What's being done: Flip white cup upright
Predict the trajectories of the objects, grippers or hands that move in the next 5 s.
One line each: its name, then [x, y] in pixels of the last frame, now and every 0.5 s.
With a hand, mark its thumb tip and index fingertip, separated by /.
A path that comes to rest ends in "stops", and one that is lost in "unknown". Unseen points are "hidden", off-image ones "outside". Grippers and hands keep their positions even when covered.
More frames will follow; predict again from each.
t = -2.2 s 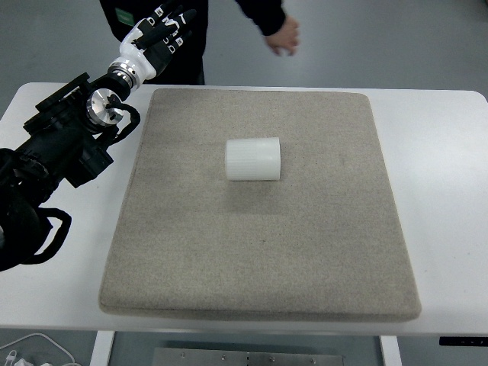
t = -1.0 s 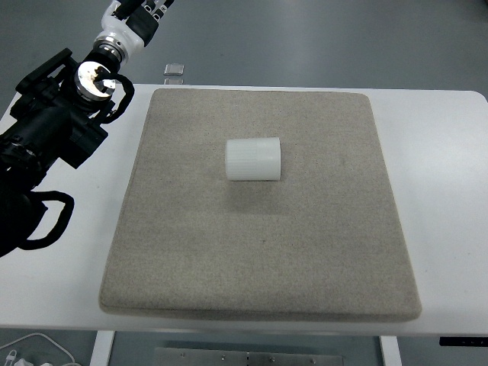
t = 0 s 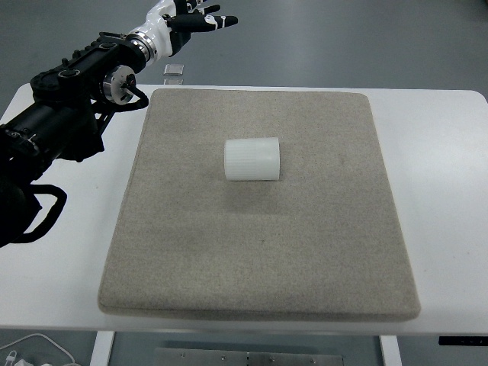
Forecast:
white cup: [252, 159] [252, 159] [252, 159] [252, 159] [252, 159] [252, 159] [252, 160] [256, 150] [261, 138] [265, 124] [265, 106]
black and white robot hand: [236, 20]/[217, 0] [246, 66]/[255, 5] [231, 119]/[252, 61] [234, 153]/[262, 99] [247, 164]/[276, 113] [259, 175]/[290, 126] [262, 185]/[292, 140] [266, 174]/[293, 132] [272, 159]/[297, 119] [277, 143]/[298, 103] [276, 120]/[289, 76]

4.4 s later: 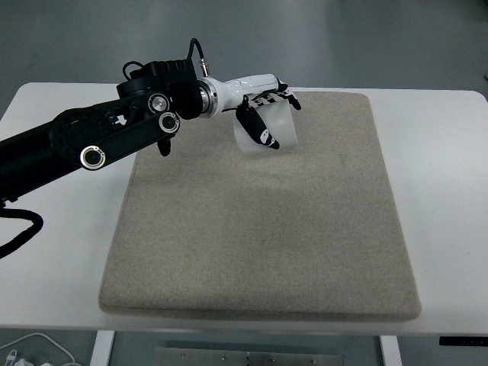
white cup: [265, 127] [265, 109] [265, 91] [260, 98] [254, 110] [247, 121] [244, 130] [248, 138] [252, 136] [242, 143] [242, 143]
black and white robot hand: [278, 147]/[300, 108] [276, 124]/[291, 81] [275, 102]/[281, 54] [269, 108]/[271, 60] [262, 120]/[260, 72] [256, 130]/[252, 86] [253, 140]/[249, 98] [257, 149]/[252, 103] [264, 145]/[252, 83] [268, 137]/[256, 70] [278, 114]/[263, 40]

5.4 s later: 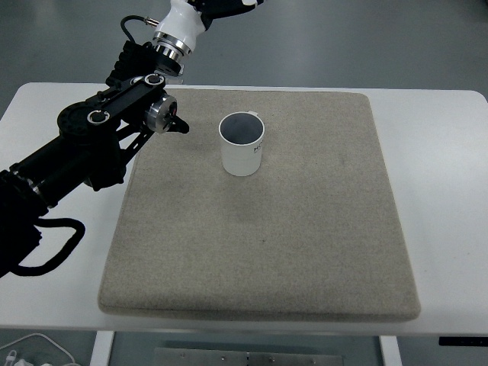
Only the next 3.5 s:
black and white robot hand: outside outside [178, 1]/[156, 0] [179, 8]/[160, 3] [181, 19]/[164, 8] [182, 22]/[165, 10] [182, 22]/[164, 9] [180, 21]/[162, 7]

